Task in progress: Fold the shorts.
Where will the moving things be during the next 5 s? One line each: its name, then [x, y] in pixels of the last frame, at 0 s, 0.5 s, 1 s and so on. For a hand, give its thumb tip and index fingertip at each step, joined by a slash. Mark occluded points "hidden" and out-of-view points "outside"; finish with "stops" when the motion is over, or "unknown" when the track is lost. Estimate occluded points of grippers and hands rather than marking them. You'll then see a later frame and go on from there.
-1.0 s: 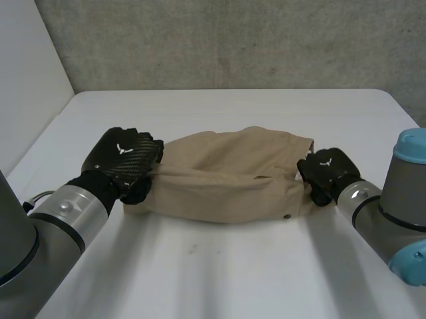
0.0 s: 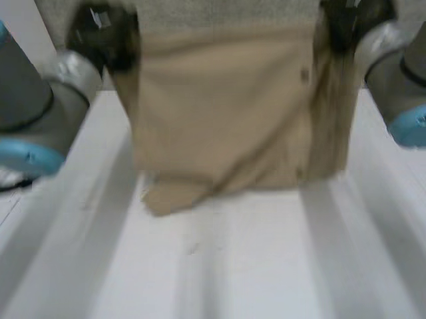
tan shorts: [232, 110] [217, 88] [238, 201] [245, 192] [251, 184] [255, 177] [250, 174] [245, 171] [243, 178] [241, 184] [239, 188]
left robot hand: [132, 56]/[137, 37] [128, 72]/[134, 52] [123, 229]/[138, 209] [143, 208]/[161, 174] [163, 188]/[184, 139] [178, 171]/[201, 112] [171, 174]/[193, 112] [165, 177]/[186, 112] [163, 169]/[181, 102] [162, 161]/[177, 91] [160, 154]/[173, 83]
right robot hand: [330, 40]/[322, 20] [314, 81]/[306, 64] [325, 243]/[314, 231] [333, 230]/[321, 206] [341, 216]/[328, 180] [335, 204]/[321, 160] [273, 193]/[260, 164] [212, 182]/[198, 167] [222, 175]/[209, 159] [233, 167]/[220, 150] [236, 164]/[224, 145]

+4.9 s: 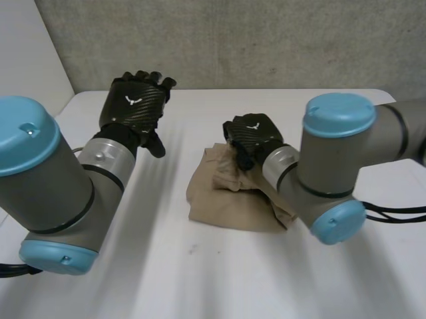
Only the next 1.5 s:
left robot hand: [160, 154]/[174, 83] [160, 154]/[172, 83] [171, 144]/[186, 70] [193, 184]/[207, 123]
right robot hand: [241, 161]/[229, 143] [218, 176]/[206, 153] [246, 170]/[235, 123] [270, 190]/[258, 139]

